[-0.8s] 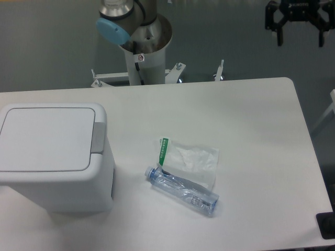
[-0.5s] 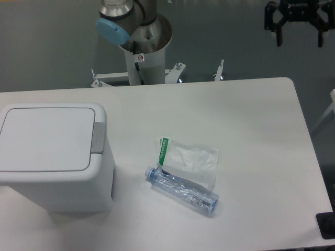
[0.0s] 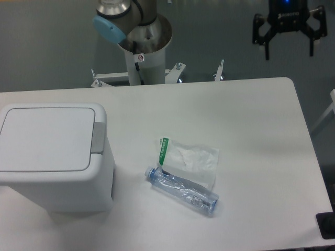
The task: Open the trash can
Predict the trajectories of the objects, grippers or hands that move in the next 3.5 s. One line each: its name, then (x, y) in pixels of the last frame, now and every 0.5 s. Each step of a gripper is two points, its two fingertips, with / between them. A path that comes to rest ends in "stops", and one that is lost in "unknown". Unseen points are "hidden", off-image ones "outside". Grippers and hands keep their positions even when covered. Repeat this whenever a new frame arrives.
white trash can lid: (46, 139) (46, 139) (46, 139) (46, 139) (46, 139) (46, 139) (37, 134) (18, 124)
gripper: (311, 53)/(269, 58) (280, 80)/(240, 91) (225, 111)/(186, 119) (171, 136)/(131, 139) (149, 138)/(110, 140) (145, 137)/(107, 138) (143, 137)/(104, 138) (143, 139)/(105, 140)

